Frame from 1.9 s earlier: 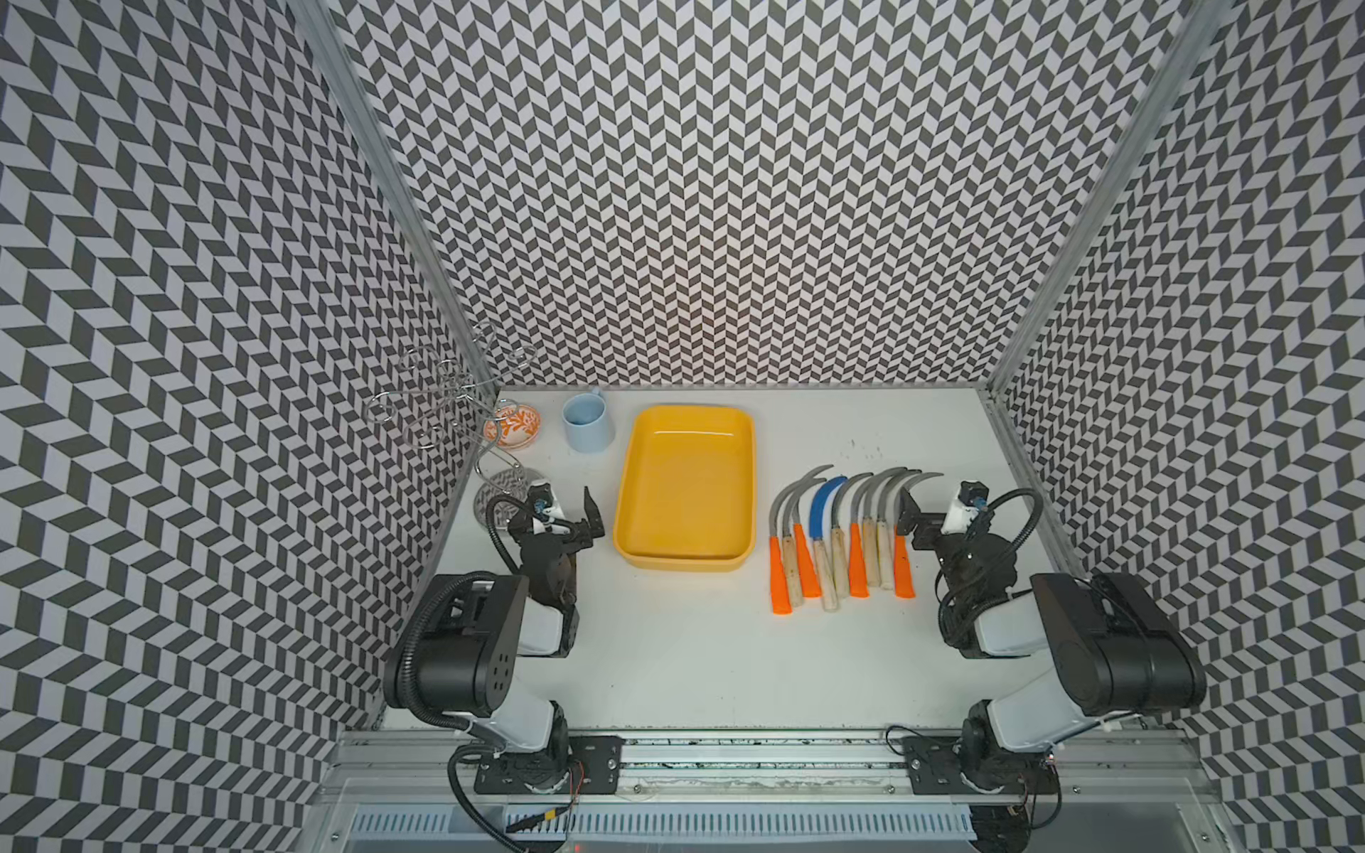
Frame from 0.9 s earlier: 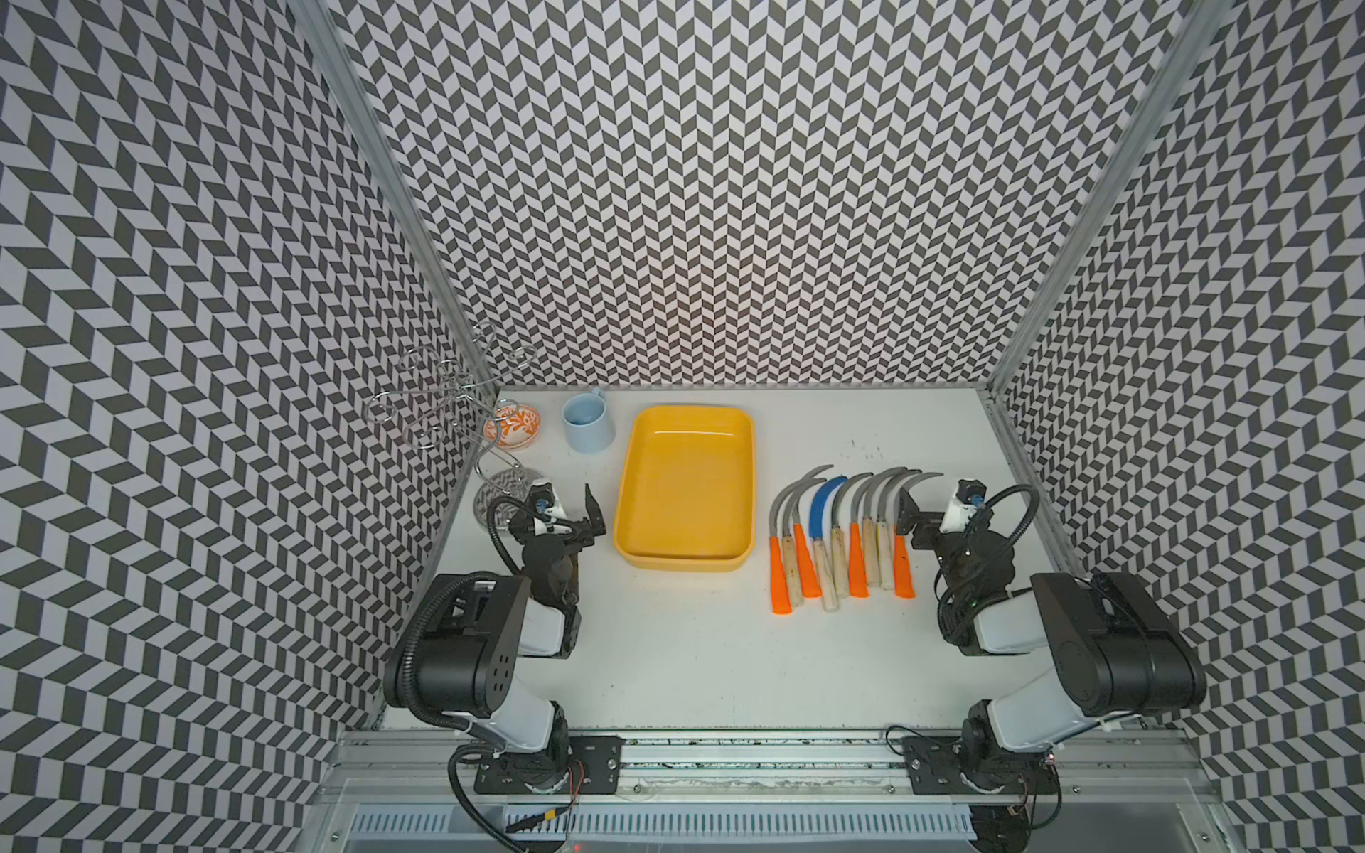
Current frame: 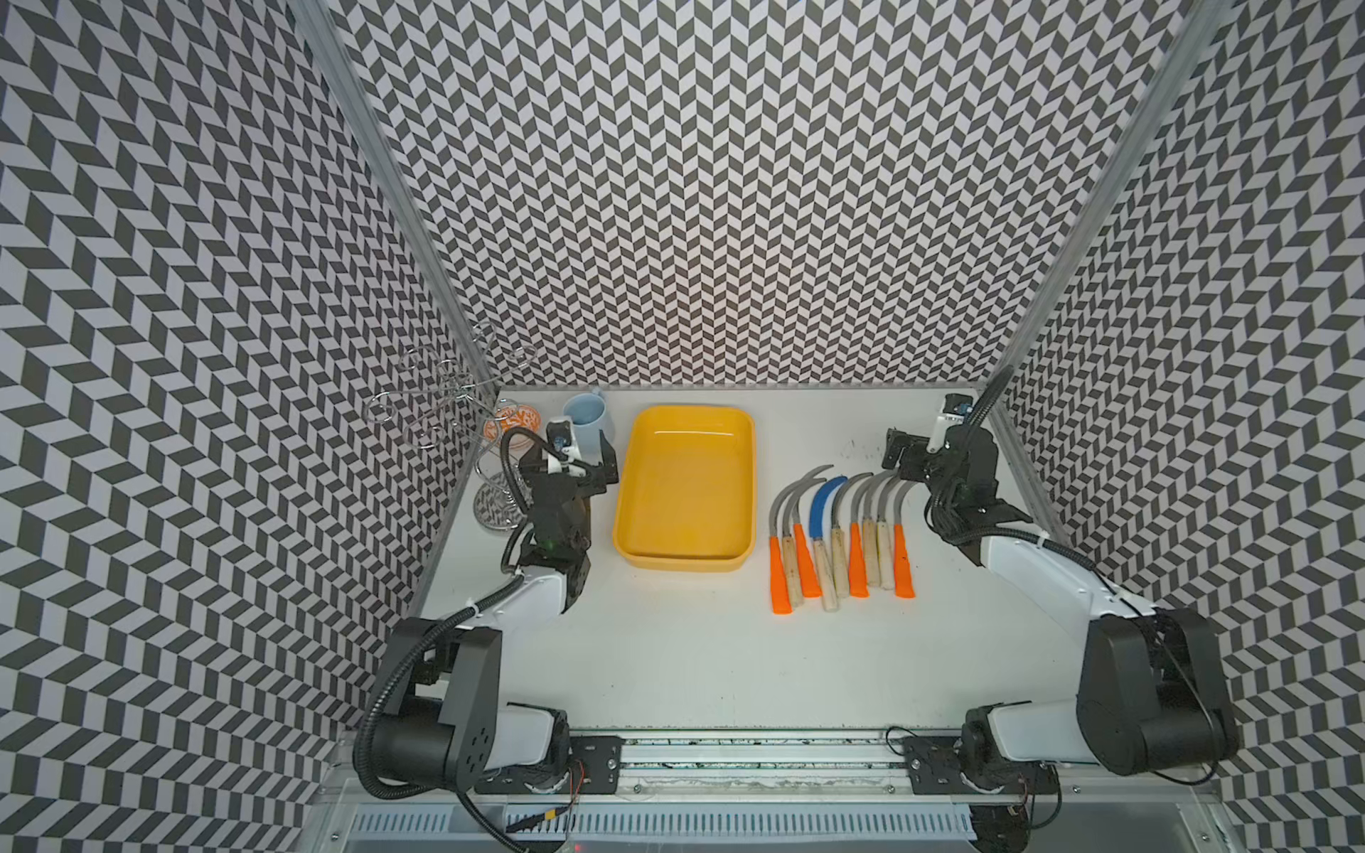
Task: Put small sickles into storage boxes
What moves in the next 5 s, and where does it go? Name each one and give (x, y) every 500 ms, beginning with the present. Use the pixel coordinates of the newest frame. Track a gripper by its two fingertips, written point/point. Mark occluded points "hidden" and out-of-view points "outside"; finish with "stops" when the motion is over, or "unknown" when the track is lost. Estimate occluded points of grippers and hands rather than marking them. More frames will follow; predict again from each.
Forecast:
grey sickle with wooden handle: (838, 535) (838, 535) (838, 535) (838, 535) (838, 535) (838, 527) (840, 503) (826, 467) (774, 449) (719, 474) (712, 489)
robot's left gripper: (544, 439)/(601, 434) (596, 462)/(650, 457) (637, 536)/(688, 528) (645, 552)/(695, 545) (648, 555)/(698, 547) (651, 550)/(700, 541) (655, 535)/(704, 527) (654, 524)/(703, 514) (617, 509)/(665, 493) (607, 533)/(654, 514) (609, 542)/(656, 522)
robot's right gripper: (888, 432)/(941, 439) (835, 459)/(886, 461) (825, 548)/(857, 547) (829, 554)/(846, 553) (830, 560)/(843, 559) (830, 550)/(840, 549) (835, 526)/(845, 525) (821, 491)/(831, 490) (760, 467)/(770, 466) (710, 495)/(720, 495) (704, 511)/(712, 511)

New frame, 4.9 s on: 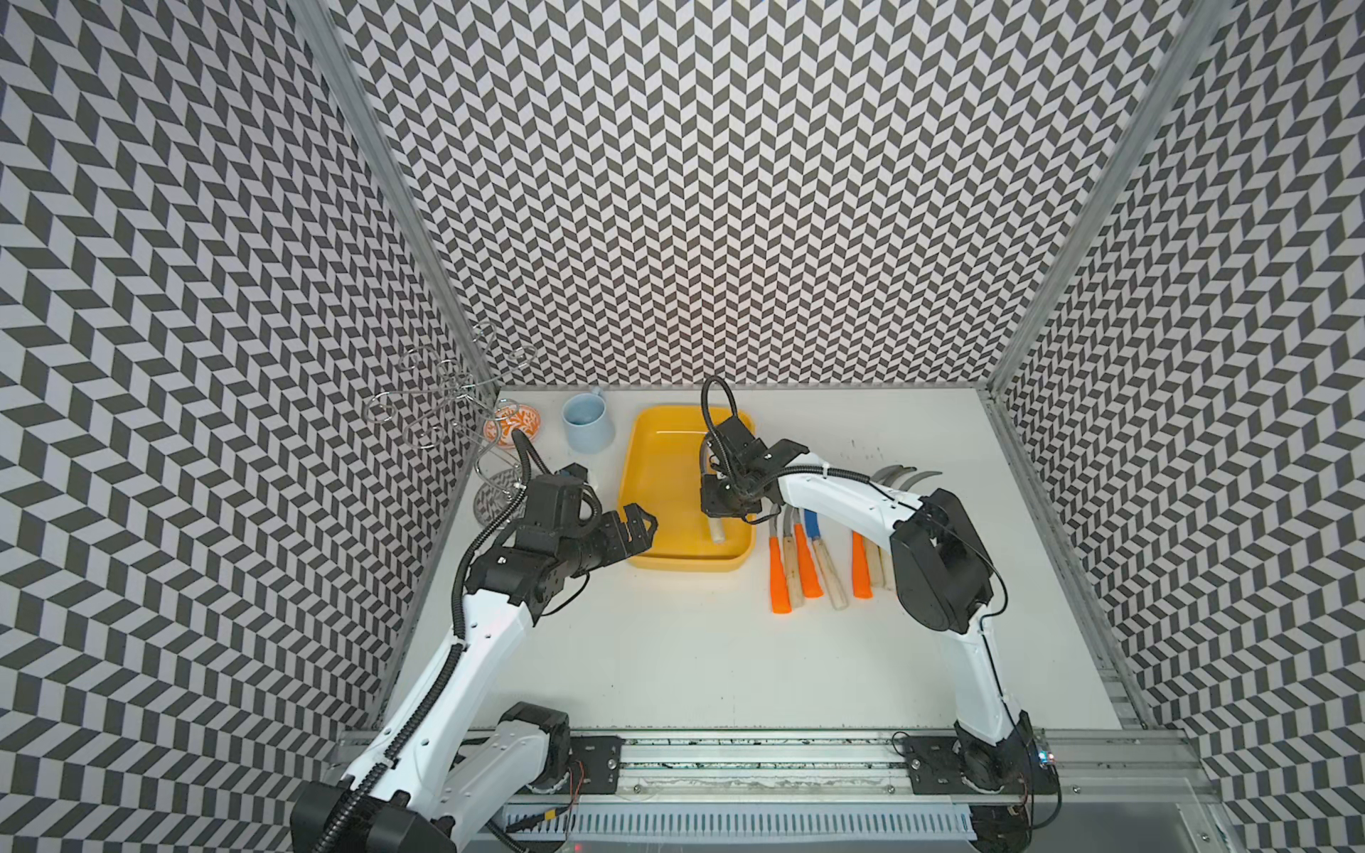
blue sickle with wooden handle: (819, 542) (819, 542) (819, 542) (819, 542) (819, 542) (820, 541) (822, 541) (825, 540) (824, 525) (818, 495) (791, 446)
robot's left gripper: (609, 541)/(655, 522) (611, 544)/(657, 524) (616, 543)/(660, 522) (639, 530)/(684, 515) (674, 563)/(721, 553) (692, 605)/(739, 597) (702, 620)/(748, 612) (704, 616)/(751, 609) (703, 612)/(750, 605) (700, 577)/(749, 573) (662, 538)/(711, 529)
robot's right gripper: (704, 507)/(713, 506) (702, 521)/(716, 520) (687, 512)/(727, 508) (695, 488)/(743, 481) (748, 505)/(799, 497) (800, 551)/(841, 545) (825, 572)/(843, 570) (825, 584)/(839, 582) (829, 580)/(838, 579) (822, 537)/(832, 537) (788, 492)/(798, 491)

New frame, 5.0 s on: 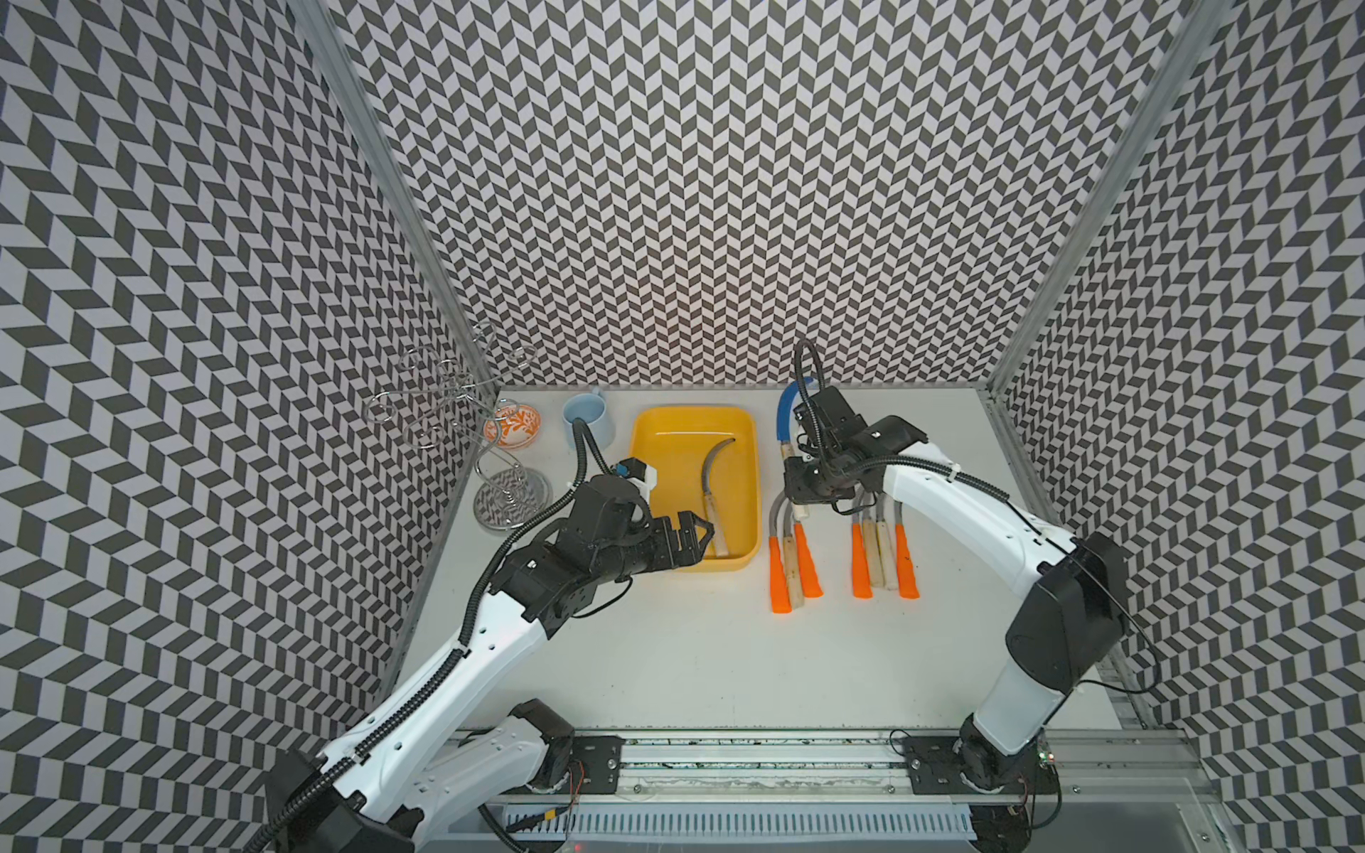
blue sickle with wooden handle: (791, 446) (766, 460) (742, 474) (717, 488) stops
robot's left gripper: (662, 538)/(711, 529) (636, 540)/(682, 526) (631, 557)/(676, 541) (633, 561)/(677, 545) (636, 560)/(679, 544) (646, 561)/(687, 545) (669, 585)/(710, 573) (675, 611)/(716, 599) stops
robot's right gripper: (788, 492)/(798, 491) (735, 499)/(744, 497) (719, 518)/(728, 516) (719, 522)/(729, 519) (711, 510)/(732, 505) (710, 497)/(758, 487) (751, 533)/(799, 525) (787, 568)/(801, 566) (785, 576)/(795, 574) stops

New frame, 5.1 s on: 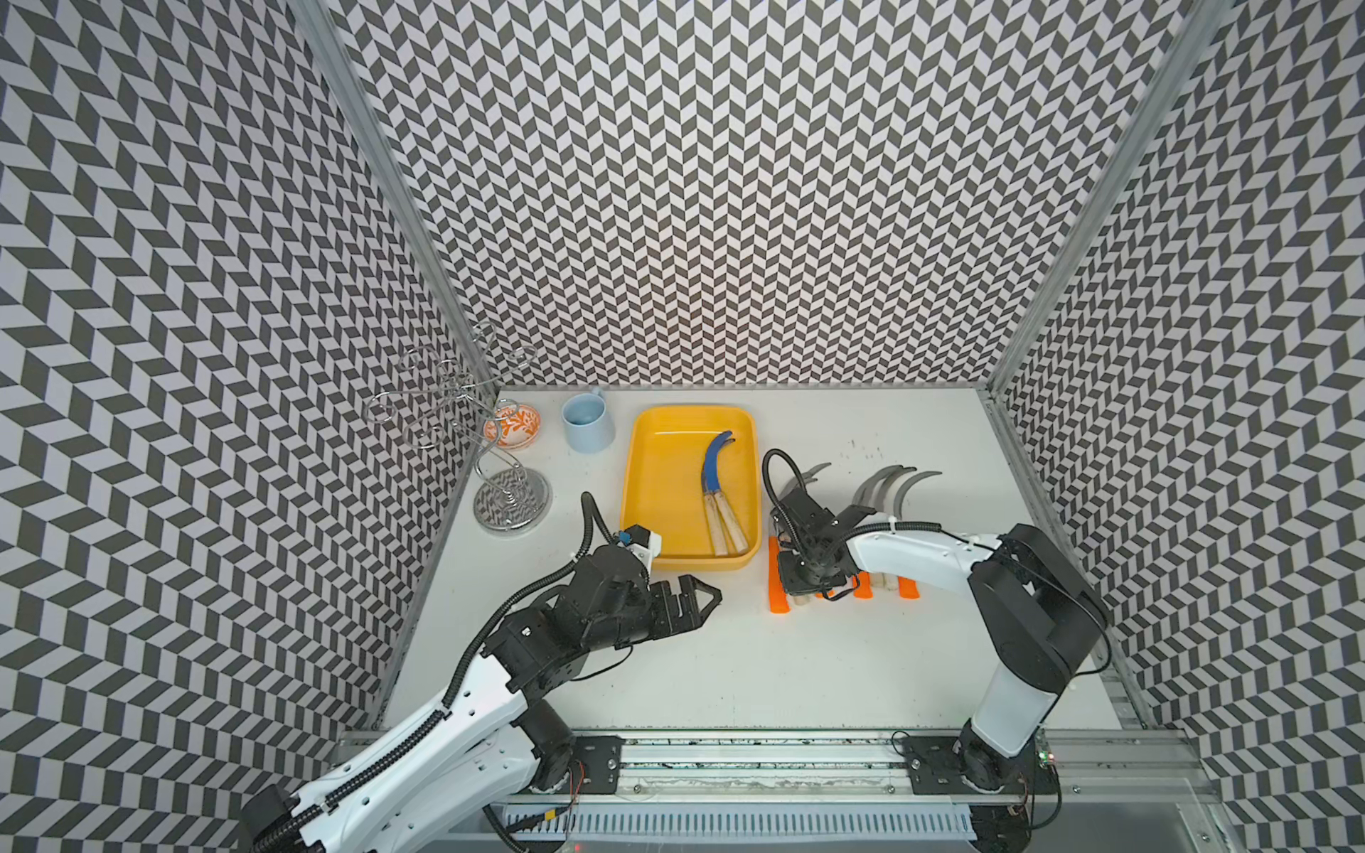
grey sickle with wooden handle: (791, 537) (793, 511) (776, 471) (740, 456) (735, 470) (739, 482) stops
robot's left gripper: (677, 608)/(720, 595) (683, 589)/(727, 578) (687, 548)/(731, 536) (654, 520)/(696, 501) (646, 541)/(686, 521) (647, 554)/(686, 534) (648, 555)/(687, 536) (666, 567)/(706, 550) (688, 599)/(728, 584) (697, 627)/(739, 615) (697, 625)/(739, 613)
robot's right gripper: (792, 582)/(801, 581) (793, 553)/(803, 553) (777, 513)/(787, 512) (735, 491)/(745, 489) (730, 516)/(739, 513) (733, 521)/(742, 518) (717, 503)/(742, 494) (730, 505)/(776, 493) (762, 543)/(813, 531) (791, 578)/(839, 569) (804, 580)/(828, 576)

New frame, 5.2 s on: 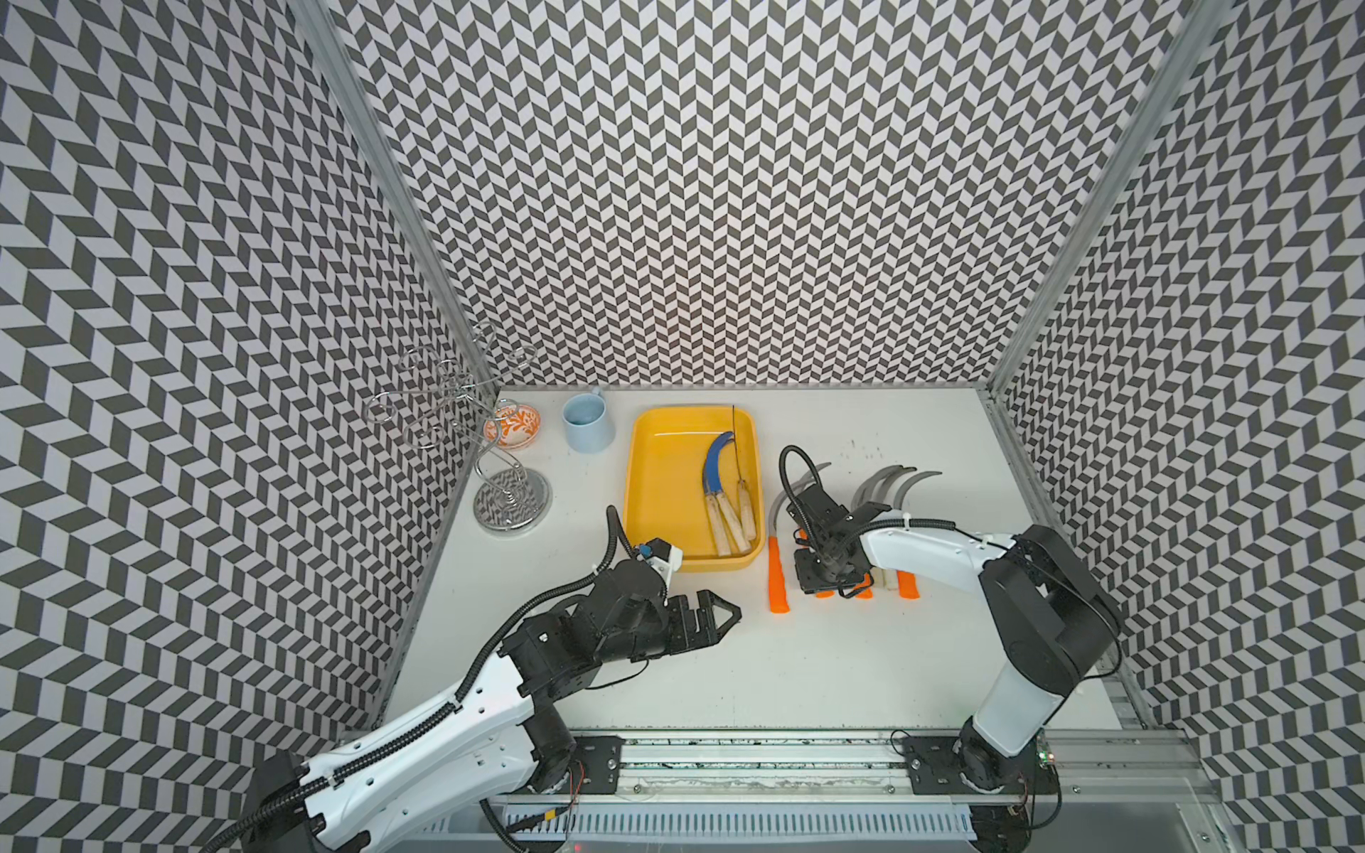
sickle with orange handle: (808, 540) (806, 539) (807, 535) (813, 524) (825, 519) (833, 508) (810, 488) (747, 474) (699, 486) (673, 499) (668, 503)
robot's left gripper: (697, 625)/(739, 613) (697, 625)/(739, 613) (696, 622)/(738, 610) (700, 602)/(744, 591) (695, 585)/(739, 573) (694, 582)/(737, 570) (671, 554)/(715, 541) (629, 536)/(671, 516) (616, 546)/(657, 524) stops
robot's right gripper: (805, 582)/(825, 579) (806, 579)/(819, 577) (810, 577)/(824, 575) (809, 561)/(823, 559) (822, 558)/(835, 557) (836, 553)/(850, 552) (813, 529)/(826, 528) (749, 514)/(762, 512) (699, 524)/(711, 522) (672, 534)/(686, 532) (672, 527)/(707, 523)

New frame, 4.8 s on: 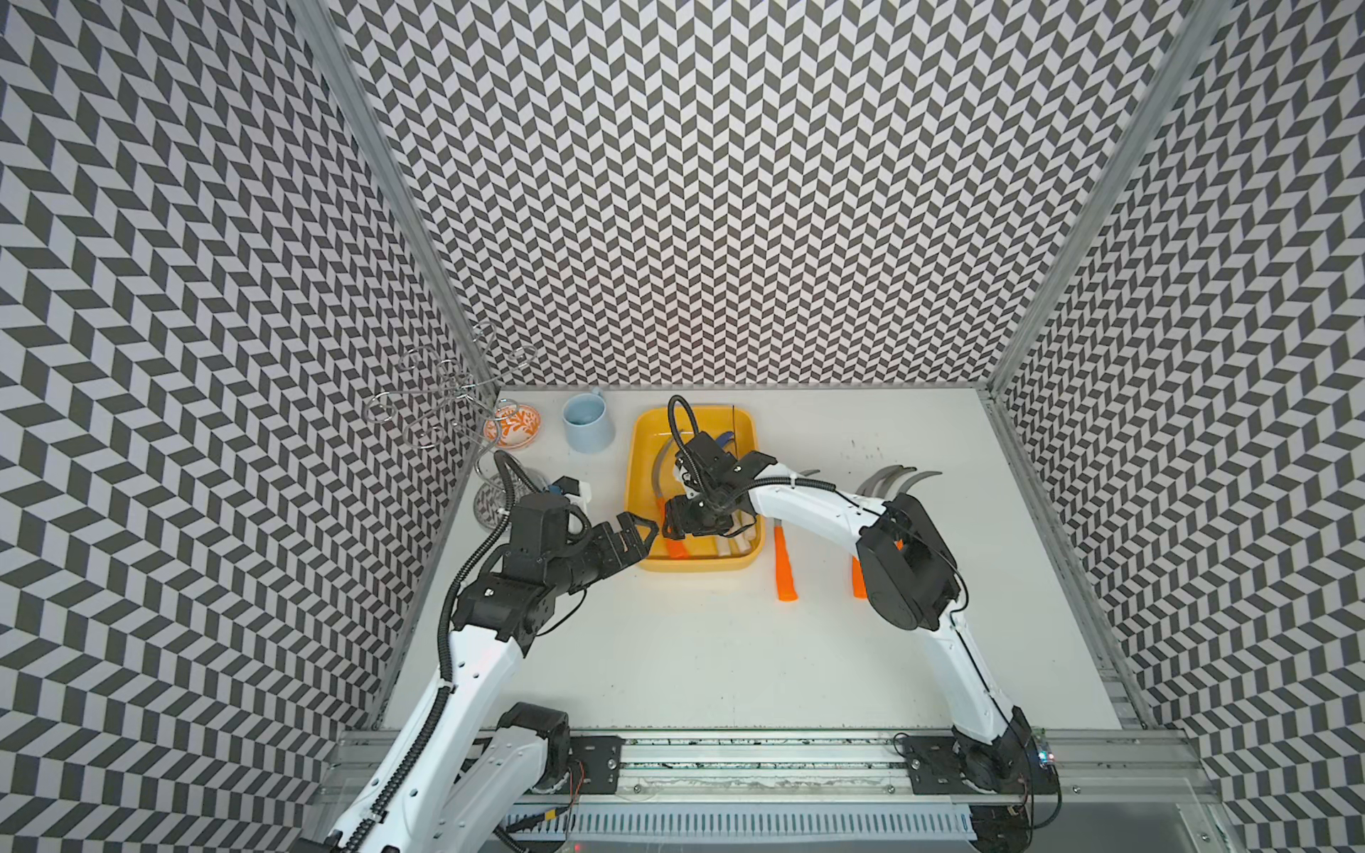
grey sickle with wooden handle: (714, 499) (714, 499) (714, 499) (714, 499) (714, 499) (714, 499) (710, 499) (687, 501) (678, 501) stops
robot's left gripper: (615, 549)/(656, 527) (639, 547)/(685, 525) (667, 518)/(713, 499) (690, 517)/(735, 503) (681, 520)/(727, 511) (687, 517)/(732, 508) (684, 525)/(729, 517) (657, 531)/(703, 522) (700, 504)/(748, 497) (688, 523)/(734, 515) (681, 518)/(729, 509)
robot's right gripper: (664, 532)/(691, 528) (707, 492)/(752, 490) (778, 489)/(824, 492) (798, 494)/(844, 499) (808, 488)/(854, 493) stops

